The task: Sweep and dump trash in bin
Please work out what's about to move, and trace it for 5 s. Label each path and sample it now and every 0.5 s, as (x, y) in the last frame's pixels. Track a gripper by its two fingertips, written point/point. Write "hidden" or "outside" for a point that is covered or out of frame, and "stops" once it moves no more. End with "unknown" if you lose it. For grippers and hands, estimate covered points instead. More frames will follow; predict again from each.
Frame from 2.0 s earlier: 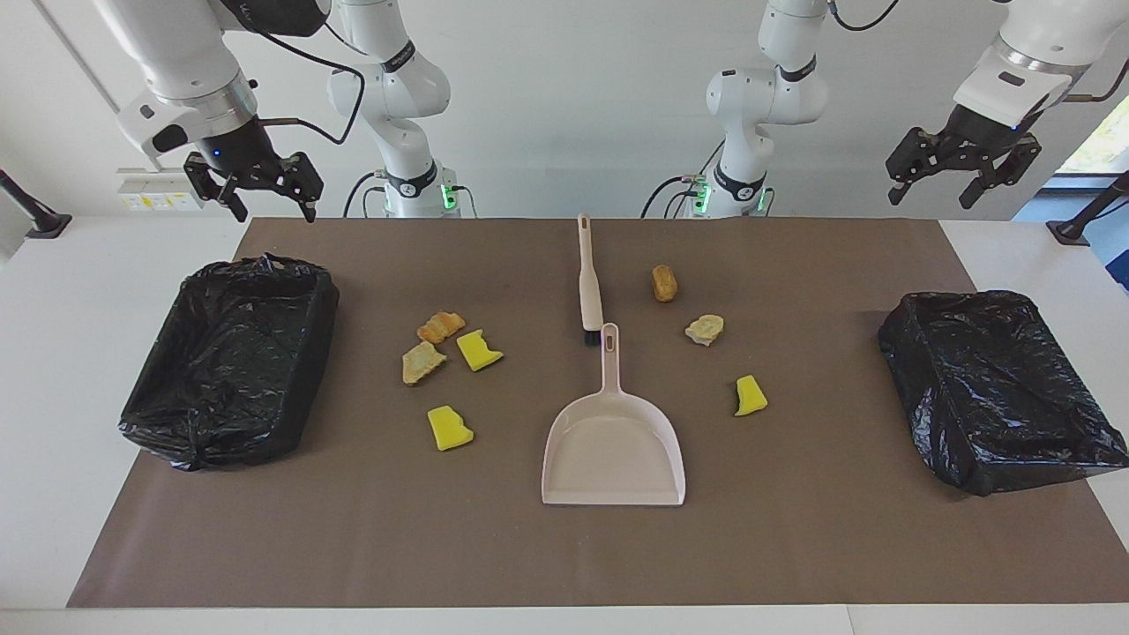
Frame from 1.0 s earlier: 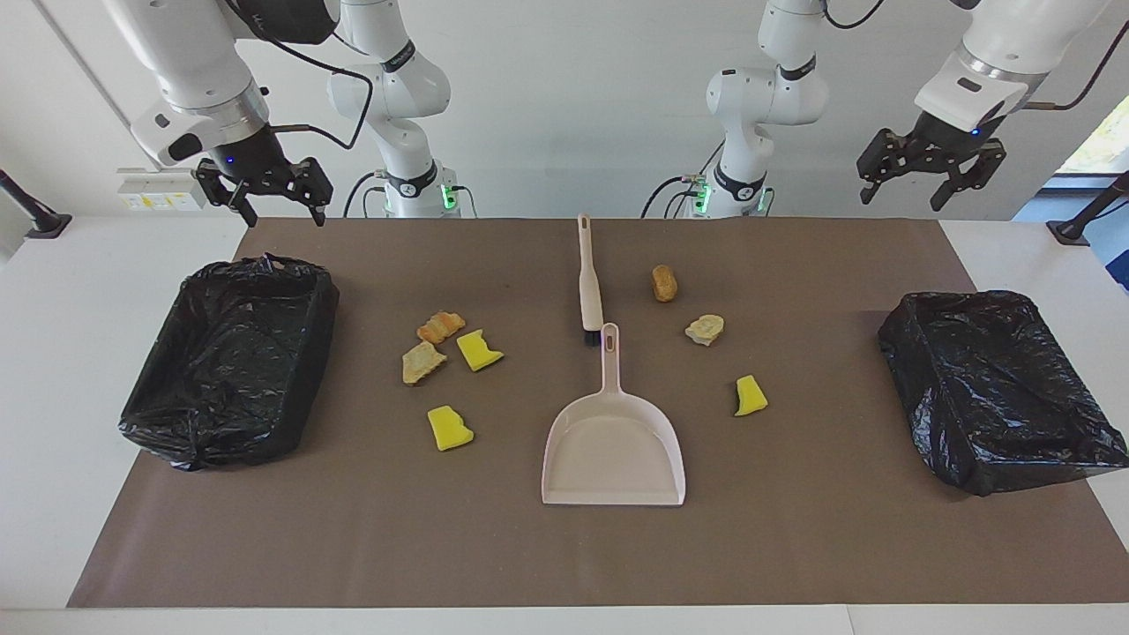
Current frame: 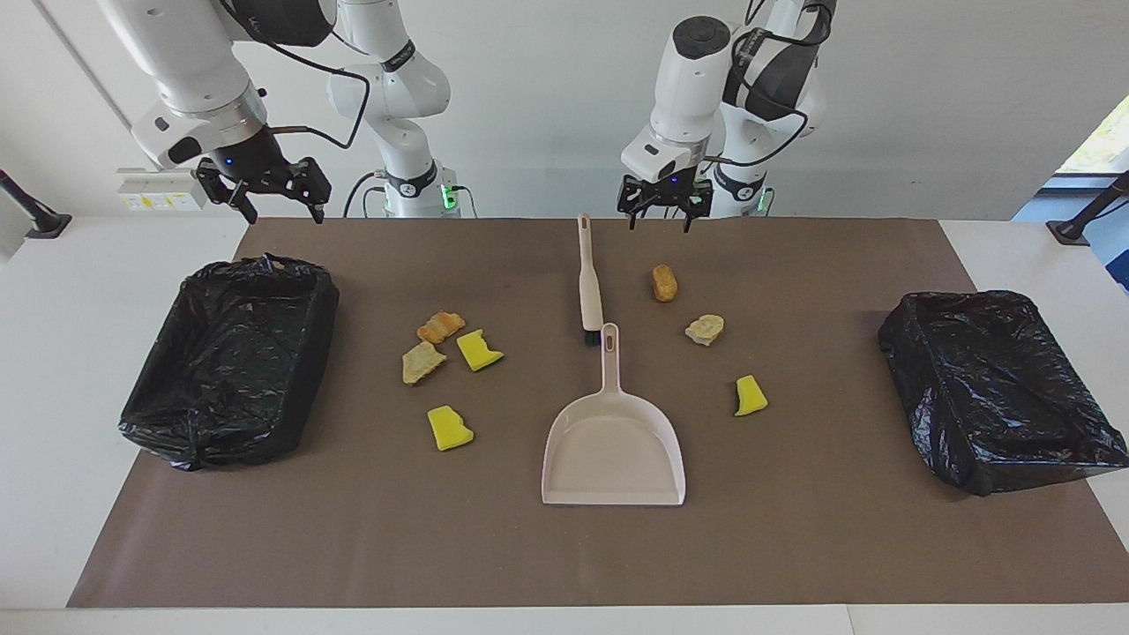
beige hand brush: (589, 286) (589, 286) (589, 286) (601, 280) (638, 265) (653, 261) (705, 301) (746, 326) (789, 336) (787, 396) (785, 397)
brown bread roll: (663, 282) (663, 282) (663, 282) (663, 282) (665, 282) (671, 284) (716, 304) (731, 310) stops
pale bread piece: (704, 328) (704, 328) (704, 328) (704, 328) (704, 328) (704, 328) (720, 336) (741, 343) (726, 347) stops
robot's left gripper: (637, 224)/(687, 226) (576, 238)/(619, 240) (578, 247)/(607, 248) (598, 241)/(609, 241) (635, 217)/(647, 216) (653, 212)/(665, 212) (714, 265)/(726, 266) (743, 279)/(756, 280) (785, 283)/(799, 284) (806, 347)/(819, 353) (823, 357)/(834, 365)
robot's right gripper: (257, 219)/(319, 219) (258, 220)/(319, 219) (268, 226)/(327, 224) (268, 226)/(327, 224) (280, 226)/(339, 226) (366, 266)/(422, 272) (450, 318)/(502, 326) (541, 336)/(590, 346) (579, 364)/(628, 369) (586, 352)/(635, 355) (587, 352)/(628, 355)

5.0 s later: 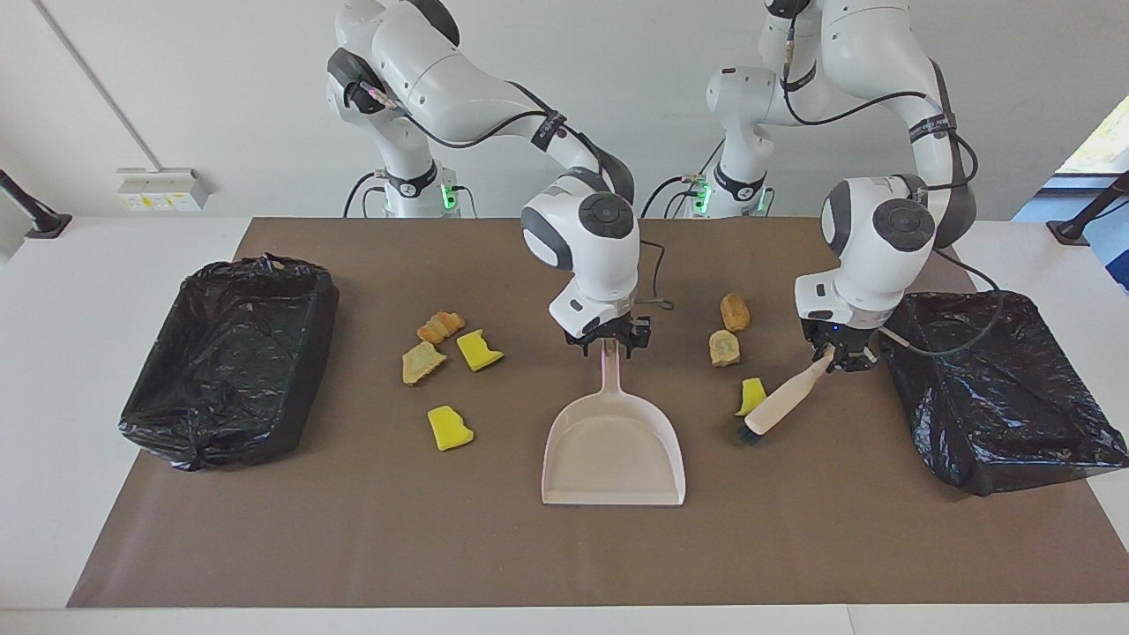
pink dustpan: (612, 441) (612, 441) (610, 451) (607, 425) (608, 353) (603, 323) (603, 325) (603, 326) (602, 328) (604, 323) (605, 319)
beige hand brush: (785, 397) (787, 347) (813, 309) (822, 305) (821, 307) (779, 304) (727, 308) (664, 302) (643, 272) (686, 244) (701, 248)
brown bread roll: (734, 312) (734, 310) (734, 305) (734, 305) (734, 305) (733, 305) (702, 298) (691, 291) stops
pale bread piece: (723, 347) (722, 333) (720, 332) (720, 332) (720, 332) (719, 331) (692, 326) (640, 315) (612, 306) (617, 297) (621, 296)
yellow sponge piece: (753, 397) (752, 351) (757, 344) (757, 344) (757, 344) (755, 344) (718, 351) (650, 344) (607, 351) (612, 346) (614, 344)
robot's left gripper: (822, 355)/(833, 364) (824, 305)/(835, 313) (840, 259)/(852, 266) (832, 250)/(845, 253) (813, 262)/(826, 261) (763, 262)/(775, 258) (709, 269)/(720, 266) (644, 259)/(655, 258) (634, 222)/(645, 221) (671, 200)/(681, 194) (671, 216)/(679, 209)
robot's right gripper: (587, 353)/(627, 355) (594, 357)/(620, 357) (594, 363)/(611, 362) (554, 339)/(571, 334) (532, 306)/(542, 295) (526, 295)/(532, 283) (528, 301)/(533, 289) stops

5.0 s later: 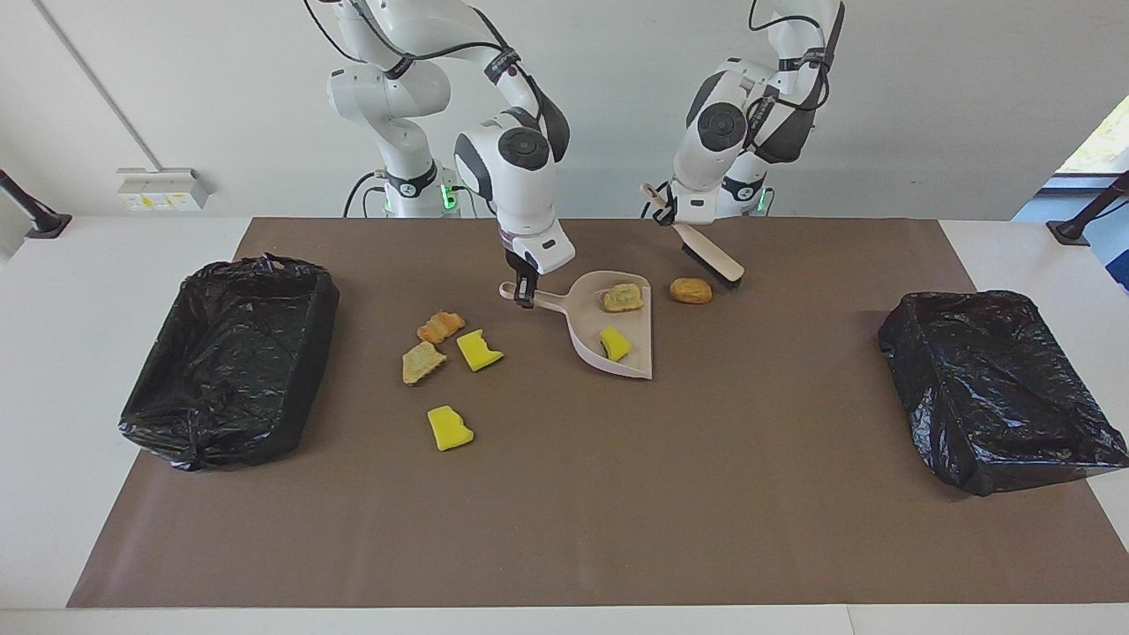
pink dustpan: (605, 319) (605, 319) (602, 321) (602, 321) (598, 327) (582, 340) (489, 333) (330, 315) (234, 285) (191, 305) (182, 316)
beige hand brush: (704, 245) (675, 275) (632, 285) (640, 272) (663, 250) (660, 242) (628, 238) stops
brown bread roll: (690, 291) (665, 304) (615, 321) (616, 329) (615, 338) (599, 353) (503, 347) (341, 327) (241, 295) (205, 312) (231, 331)
pale bread piece: (621, 296) (621, 295) (591, 309) (586, 314) (585, 319) (568, 329) (474, 320) (323, 299) (225, 270) (179, 289) (220, 306)
yellow sponge piece: (614, 344) (614, 344) (608, 352) (618, 357) (612, 365) (590, 379) (490, 377) (325, 357) (228, 322) (194, 342) (210, 356)
robot's left gripper: (672, 213)/(680, 206) (657, 235)/(668, 232) (626, 238)/(637, 239) (629, 225)/(641, 225) (660, 194)/(672, 194) (652, 199)/(663, 199) (620, 198)/(631, 197) (613, 202)/(632, 201) (644, 221)/(689, 224) (739, 204)/(794, 210) (812, 188)/(877, 194)
robot's right gripper: (528, 307)/(531, 294) (527, 307)/(530, 294) (526, 307)/(529, 295) (526, 308)/(529, 295) (520, 311)/(524, 298) (499, 315)/(506, 302) (399, 302)/(408, 288) (233, 283)/(247, 268) (127, 244)/(141, 230) (68, 270)/(81, 256) (62, 292)/(70, 276)

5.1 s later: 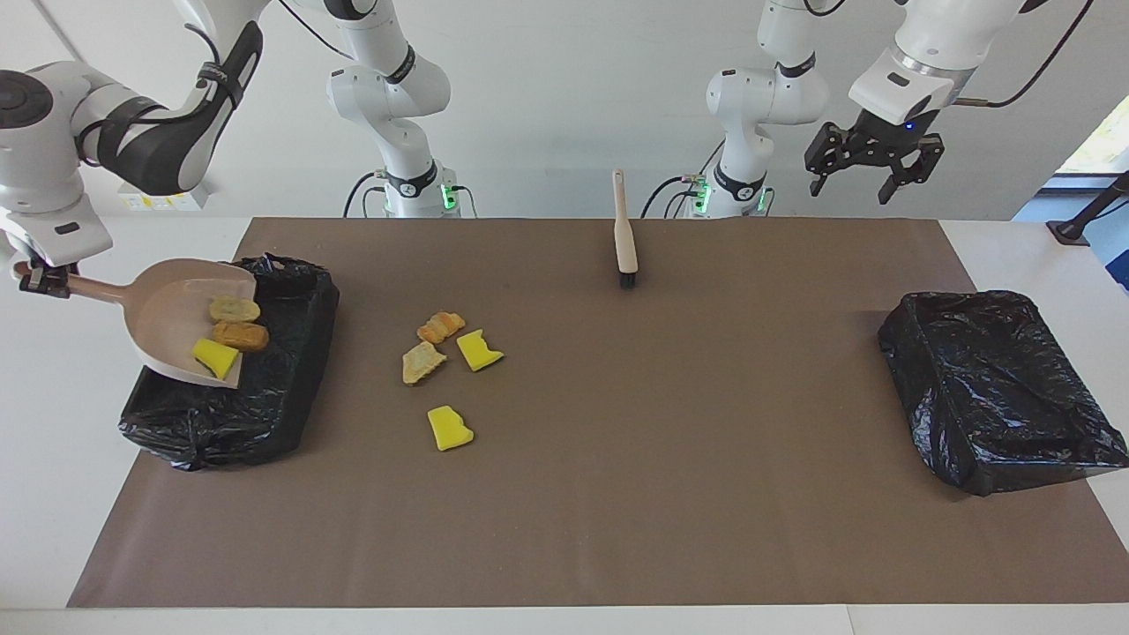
pink dustpan: (182, 317) (175, 321) (180, 310) (212, 300) (304, 329) (419, 375) (532, 410) (620, 423) (630, 423) stops
brown bread roll: (240, 335) (280, 351) (282, 349) (282, 349) hidden (282, 349) stops
pale bread piece: (233, 309) (286, 317) (286, 317) (286, 317) hidden (286, 317) stops
yellow sponge piece: (215, 358) (228, 360) (253, 362) (245, 367) hidden (245, 370) stops
robot's left gripper: (819, 192)/(884, 198) (829, 193)/(894, 199) (845, 193)/(911, 199) (855, 196)/(922, 202) (859, 195)/(926, 201) (858, 194)/(925, 200) (858, 194)/(925, 200) (860, 195)/(927, 201) (861, 217)/(930, 225) (831, 256)/(898, 268) (805, 287)/(870, 295)
robot's right gripper: (60, 294)/(68, 277) (55, 305)/(59, 287) (66, 298)/(68, 278) (75, 241)/(86, 223) (215, 237)/(237, 227) (388, 272)/(409, 269) (526, 317)/(545, 317) (608, 338)/(625, 337) (619, 339)/(636, 338) (618, 338)/(635, 337) (588, 332)/(637, 330)

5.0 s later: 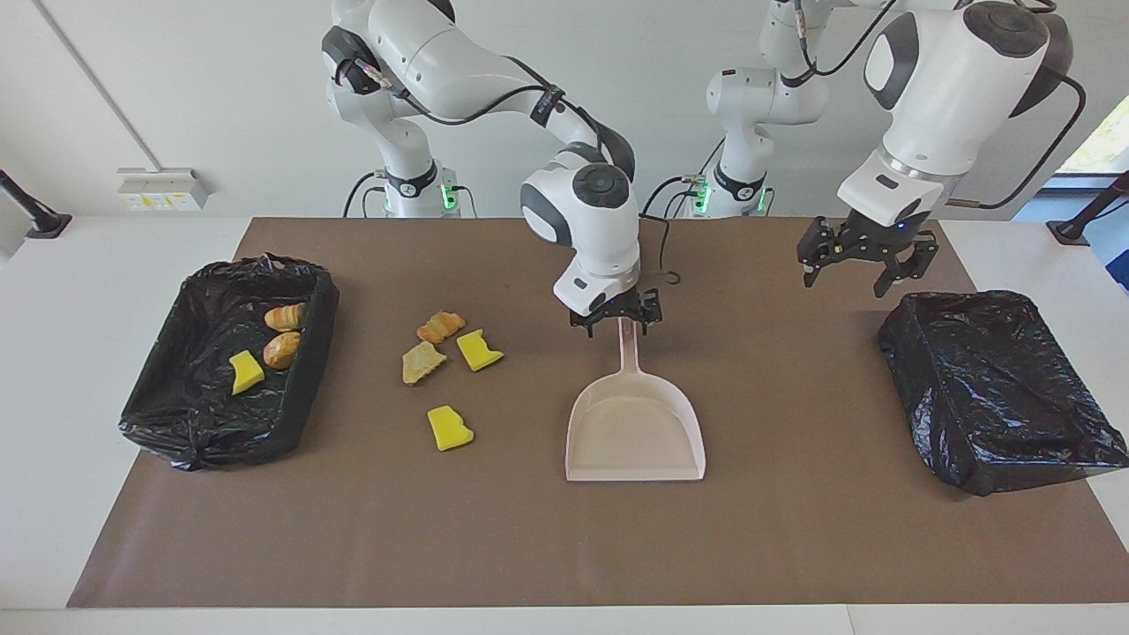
pink dustpan: (633, 420) (633, 420) (633, 420) (633, 420) (639, 424) (651, 427) (673, 418) (706, 407) (690, 394) (648, 376) (624, 369)
beige hand brush: hidden (624, 236) (624, 236) (624, 236) (624, 236) (624, 236) (624, 236) (624, 236) (624, 236) (626, 239) (603, 245)
robot's left gripper: (810, 284)/(876, 292) (700, 334)/(759, 335) (627, 350)/(677, 350) (606, 344)/(651, 344) (625, 350)/(643, 350) (657, 349)/(673, 352) (717, 346)/(732, 355) (778, 354)/(788, 368) (765, 352)/(772, 366) (722, 344)/(726, 358) (691, 338)/(694, 351)
robot's right gripper: (593, 334)/(640, 332) (548, 254)/(599, 252) (518, 187)/(563, 182) (532, 170)/(575, 166) (531, 174)/(574, 170) (533, 176)/(576, 171) (569, 193)/(611, 185) (602, 201)/(641, 192) (602, 200)/(637, 193) (611, 204)/(621, 202) (593, 204)/(605, 203)

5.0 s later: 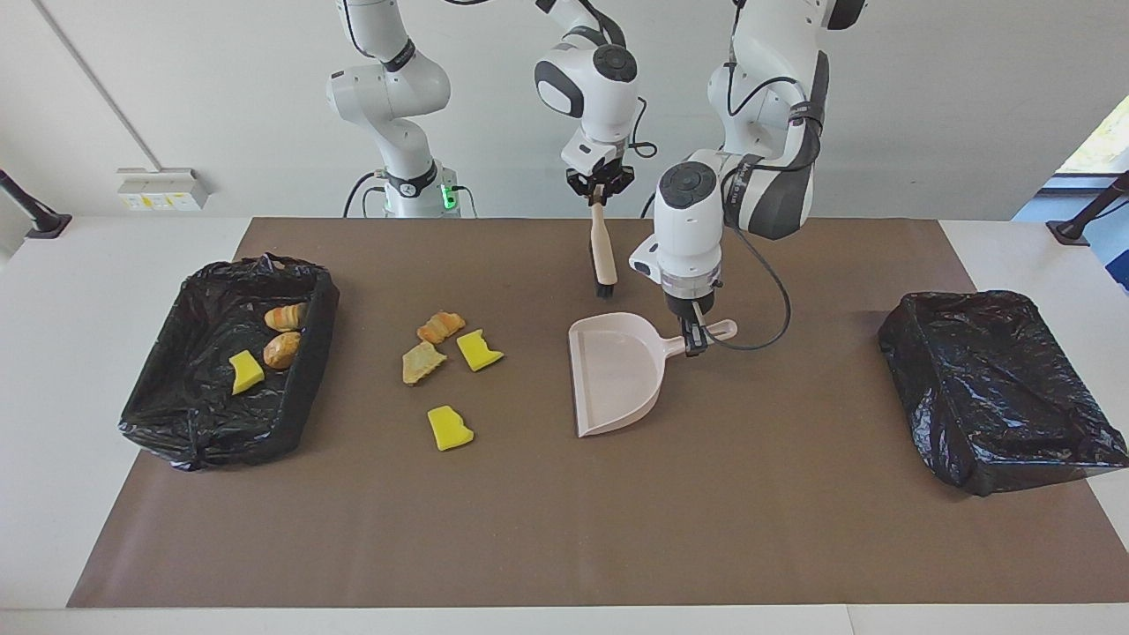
pink dustpan: (623, 369) (603, 358) (589, 347) (577, 343) (571, 329) (572, 325) (578, 327) (593, 345) (597, 361) stops
beige hand brush: (602, 245) (519, 232) (411, 299) (389, 323) (428, 325) (501, 316) (518, 314) (438, 346) (400, 403) (465, 391) (542, 349)
golden croissant piece: (441, 326) (441, 326) (441, 326) (441, 326) (466, 321) (545, 311) (586, 310) (600, 325) (603, 340) stops
pale bread wedge: (422, 362) (422, 362) (422, 362) (422, 362) (456, 355) (528, 342) (558, 340) (577, 360) (584, 379) (587, 379) (600, 370)
notched yellow sponge piece: (478, 351) (478, 351) (478, 351) (478, 351) (501, 347) (563, 339) (594, 340) (613, 355) (621, 368) stops
yellow sponge piece: (450, 427) (450, 427) (450, 427) (450, 427) (450, 427) (450, 427) (450, 427) (450, 427) (450, 427) (500, 403) (570, 363)
robot's left gripper: (691, 338)/(694, 351) (671, 330)/(674, 343) (655, 316)/(659, 329) (640, 306)/(645, 319) (632, 293)/(636, 305) (636, 292)/(640, 304) (642, 294)/(646, 306) (655, 301)/(662, 313) stops
robot's right gripper: (590, 203)/(602, 203) (514, 183)/(527, 184) (404, 246)/(417, 247) (364, 277)/(377, 278) (420, 273)/(432, 272) (501, 268)/(512, 266) (521, 260)/(533, 258) (421, 291)/(435, 288) (365, 357)/(379, 353) (433, 346)/(446, 341) (520, 296)/(531, 290)

